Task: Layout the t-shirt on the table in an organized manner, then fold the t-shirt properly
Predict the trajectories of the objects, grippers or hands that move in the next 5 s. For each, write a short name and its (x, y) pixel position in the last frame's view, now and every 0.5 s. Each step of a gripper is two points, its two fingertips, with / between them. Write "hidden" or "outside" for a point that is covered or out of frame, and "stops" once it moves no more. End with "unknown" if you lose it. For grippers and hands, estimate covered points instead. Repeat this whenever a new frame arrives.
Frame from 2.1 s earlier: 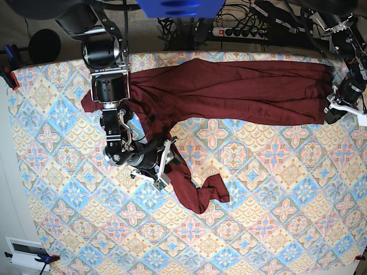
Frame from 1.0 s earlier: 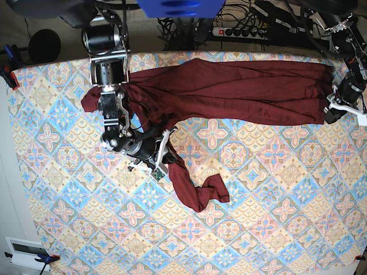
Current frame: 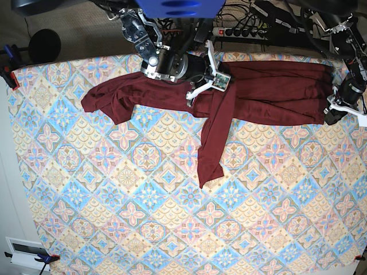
dark red t-shirt: (220, 100) (221, 100) (223, 100) (225, 98) (226, 96) (224, 93) stops
robot's left gripper: (330, 123)/(327, 125) (271, 157)/(261, 157) (224, 160)/(213, 160) (209, 155)/(206, 155) (261, 165)/(260, 165) (326, 124)/(326, 125) (327, 106)/(320, 108) (350, 95)/(341, 99) (347, 100)/(332, 104) (332, 101)/(316, 104) (308, 96)/(300, 98)
robot's right gripper: (228, 77)/(228, 77) (213, 77)/(211, 84) (198, 96)/(195, 103) (200, 96)/(196, 103) (180, 114)/(175, 120) (176, 114)/(171, 121) stops

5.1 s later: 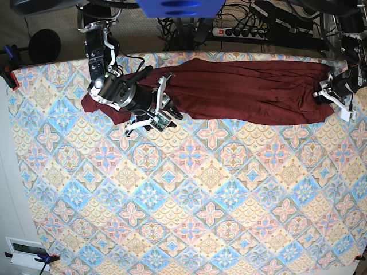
dark red t-shirt: (225, 93) (241, 95) (258, 97) (248, 99) (234, 98) (231, 98) stops
robot's left gripper: (306, 96)/(302, 97) (321, 107)/(320, 108) (357, 122)/(356, 123) (328, 113)/(327, 113) (299, 110)/(298, 111) (276, 111)/(274, 111) (305, 111)/(297, 112) (291, 102)/(283, 104) (261, 98)/(252, 97) (297, 113)/(289, 114) (298, 109)/(291, 111)
robot's right gripper: (176, 116)/(171, 122) (176, 116)/(171, 122) (176, 115)/(171, 121) (162, 122)/(156, 127) (159, 122)/(154, 127) (152, 121)/(147, 127) (152, 122)/(147, 127) (152, 122)/(147, 127) (153, 121)/(148, 127) (122, 99)/(112, 107) (128, 94)/(117, 98)

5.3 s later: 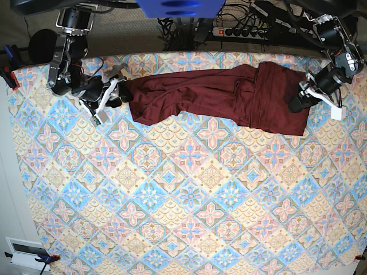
dark red t-shirt: (228, 97) (233, 97) (236, 97) (233, 97) (222, 104) (210, 110) (207, 113) (218, 108) stops
robot's left gripper: (298, 109)/(291, 111) (298, 109)/(291, 111) (299, 114)/(292, 116) (301, 116)/(294, 119) (301, 120)/(294, 122) (295, 117)/(288, 120) (296, 114)/(289, 117) (297, 114)/(289, 117) (297, 114)/(289, 117) (296, 116)/(288, 118) (277, 138)/(269, 139)
robot's right gripper: (130, 95)/(120, 100) (154, 94)/(145, 97) (161, 99)/(157, 100) (148, 103)/(147, 104) (109, 135)/(108, 135) (117, 145)/(115, 145) (181, 146)/(180, 147) (227, 124)/(226, 126) (247, 106)/(246, 109) (262, 109)/(260, 116) (224, 118)/(220, 124)

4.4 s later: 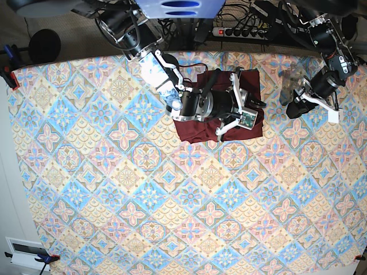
robot's left gripper: (296, 115)/(289, 117) (288, 133)/(280, 135) (251, 142)/(241, 137) (247, 139)/(235, 129) (229, 135)/(218, 123) (248, 146)/(243, 143) (266, 147)/(261, 145) (263, 119)/(253, 113) (262, 102)/(248, 93) (249, 94)/(236, 83) (251, 97)/(250, 97)
robot's right gripper: (260, 104)/(257, 110) (246, 115)/(242, 122) (196, 114)/(192, 120) (197, 114)/(193, 120) (197, 114)/(193, 120) (198, 114)/(194, 120) (213, 102)/(209, 108) (194, 110)/(190, 116) (188, 112)/(184, 118) stops

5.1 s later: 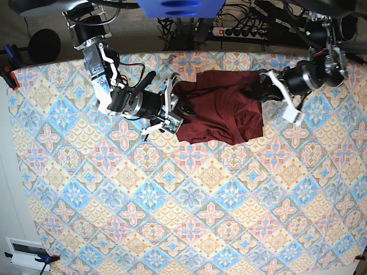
robot's left gripper: (253, 98)/(252, 98) (261, 78)/(261, 78) (269, 88)/(267, 88) (275, 99)/(262, 89) (260, 93)/(247, 80) (248, 87)/(238, 72) (238, 89)/(234, 84) (250, 98)/(249, 97) (259, 84)/(259, 84) (252, 82)/(251, 83) (247, 75)/(237, 71)
robot's right gripper: (189, 112)/(185, 119) (189, 112)/(185, 118) (189, 111)/(185, 117) (189, 111)/(186, 118) (190, 112)/(186, 118) (188, 111)/(185, 117) (189, 118)/(185, 124) (188, 117)/(184, 124) (192, 111)/(189, 117) (194, 91)/(192, 100) (195, 92)/(192, 101)

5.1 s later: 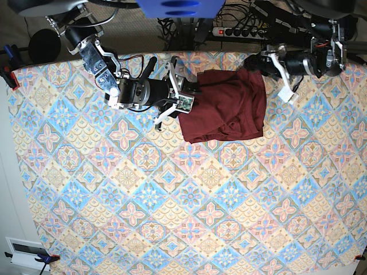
robot's left gripper: (254, 72)/(244, 67) (285, 123)/(274, 120) (250, 133)/(239, 132) (255, 134)/(254, 134) (260, 139)/(259, 139) (267, 122)/(255, 123) (261, 98)/(248, 96) (247, 90)/(234, 87) (266, 93)/(252, 90) (235, 90)/(223, 87) (227, 84)/(226, 84)
robot's right gripper: (195, 92)/(192, 102) (193, 92)/(190, 101) (193, 92)/(190, 101) (189, 97)/(186, 107) (193, 91)/(190, 100) (195, 91)/(193, 100) (200, 95)/(198, 105) (205, 96)/(204, 105) (188, 101)/(186, 109) (184, 102)/(181, 111) (183, 102)/(181, 111)

